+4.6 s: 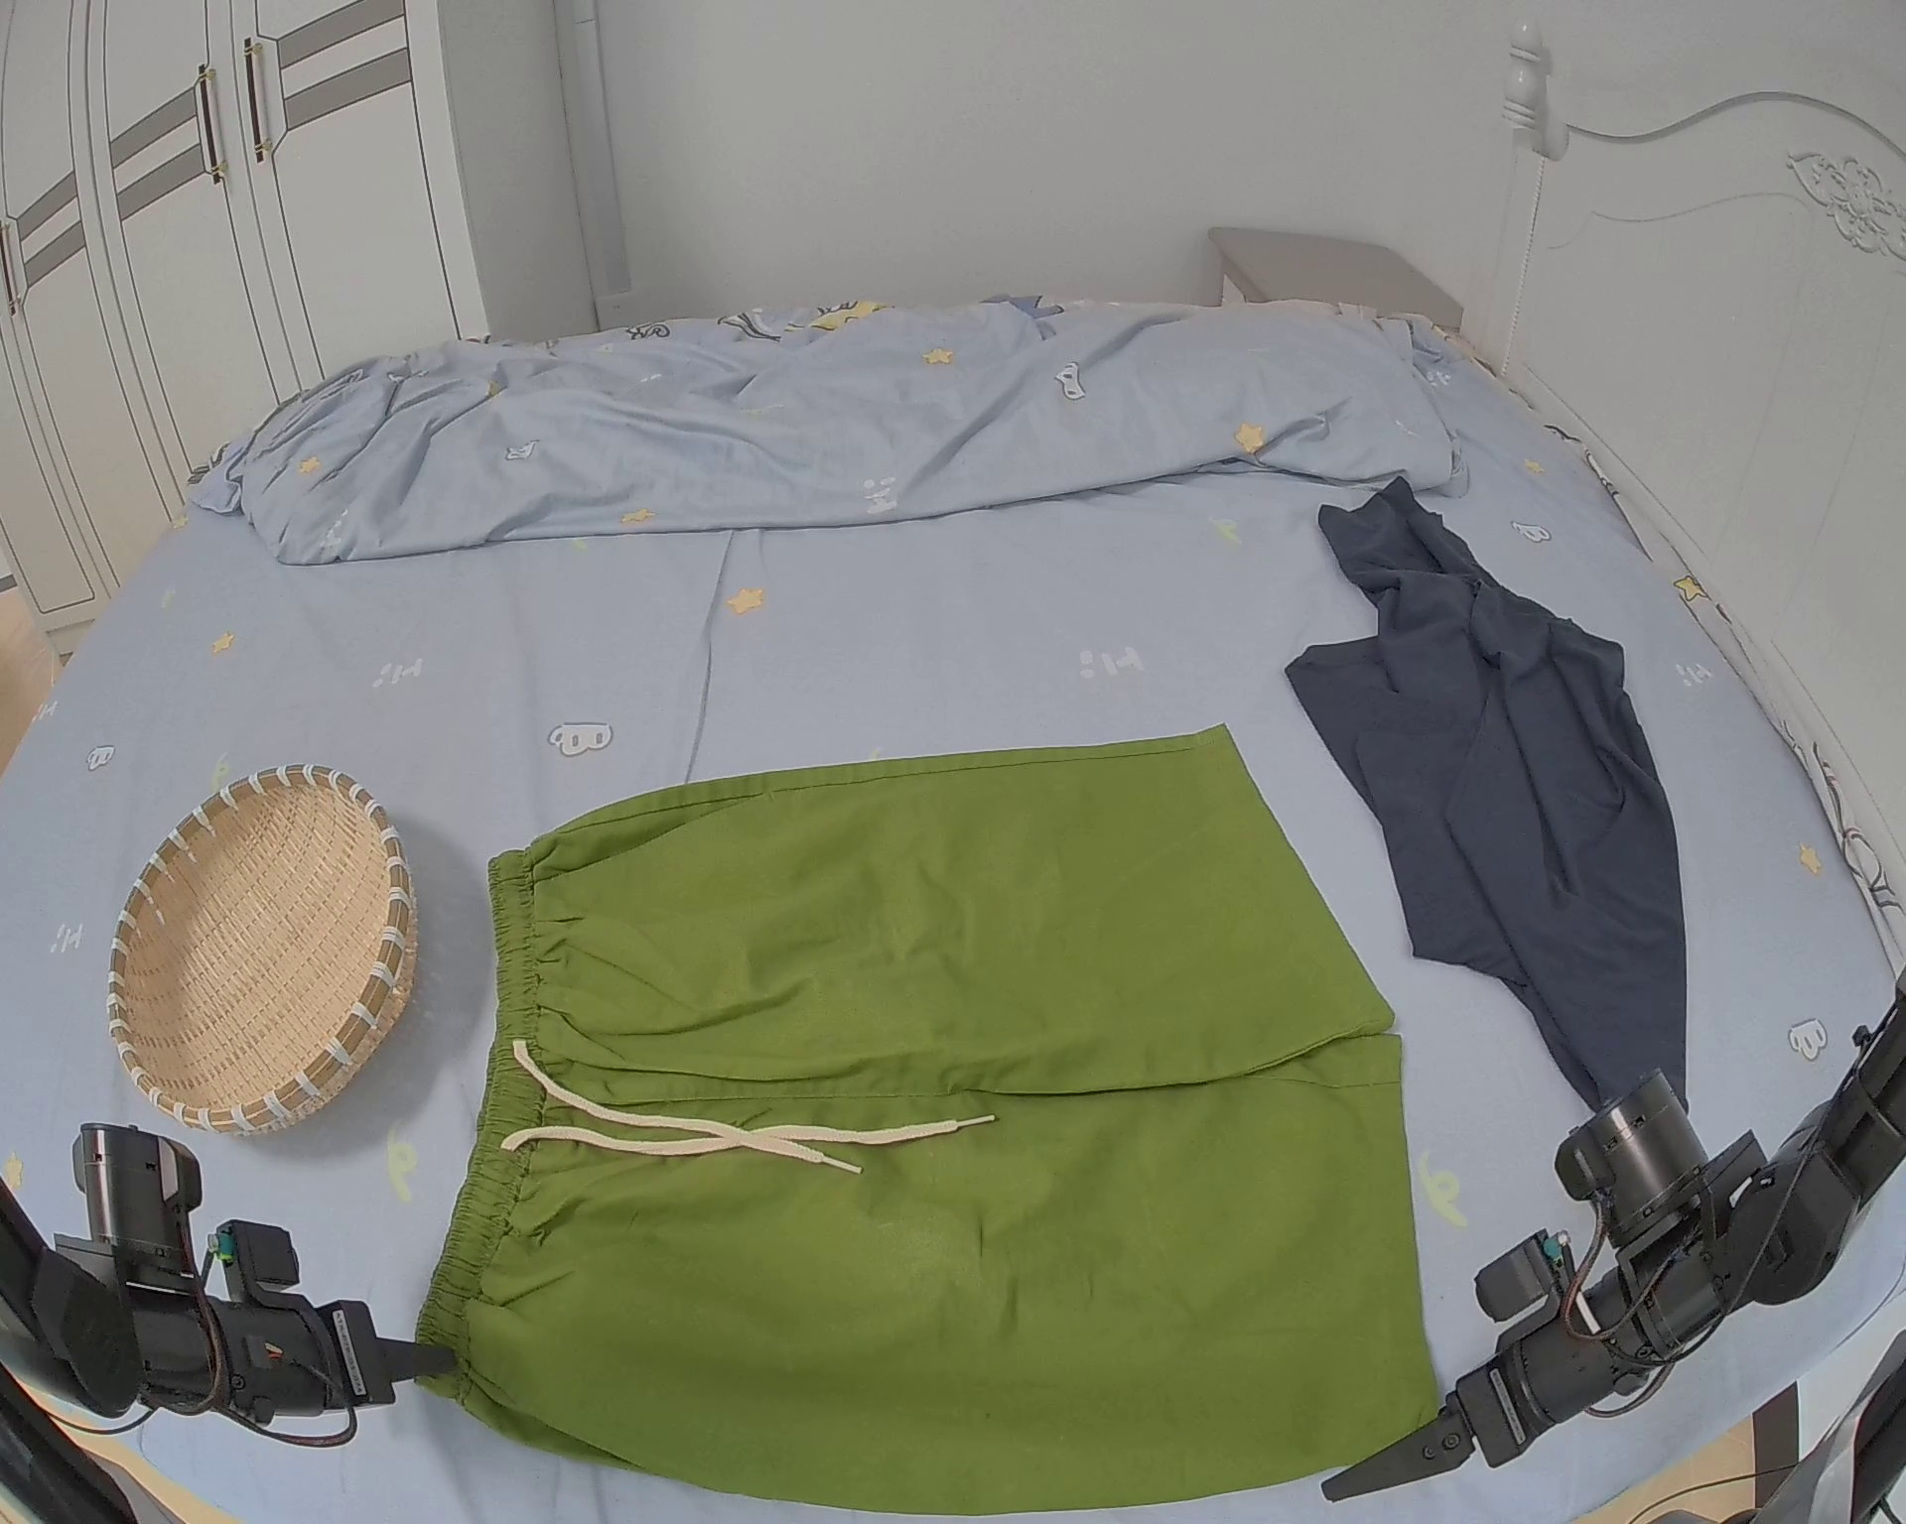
green drawstring shorts: (941, 1125) (941, 1125) (941, 1123) (941, 1121) (941, 1119) (933, 1019) (941, 964) (948, 927) (951, 902) (949, 897) (936, 923)
robot's left gripper: (439, 1358)/(448, 1356) (440, 1360)/(449, 1358) (440, 1363)/(449, 1361) (423, 1373)/(431, 1372) (418, 1287)/(426, 1283) (418, 1104)/(426, 1099) (417, 936)/(426, 928) (428, 873)/(438, 864) (424, 876)/(434, 867) (409, 887)/(418, 877) (413, 894)/(422, 885)
robot's right gripper: (1329, 1489)/(1406, 1438) (1329, 1505)/(1390, 1464) (1379, 1509)/(1384, 1506) outside (1398, 1443)/(1402, 1438) (1415, 1122)/(1421, 1119) (1400, 843)/(1407, 843) (1357, 717)/(1364, 717) (1327, 651)/(1335, 652) (1334, 615)/(1342, 617) (1246, 729)/(1255, 730)

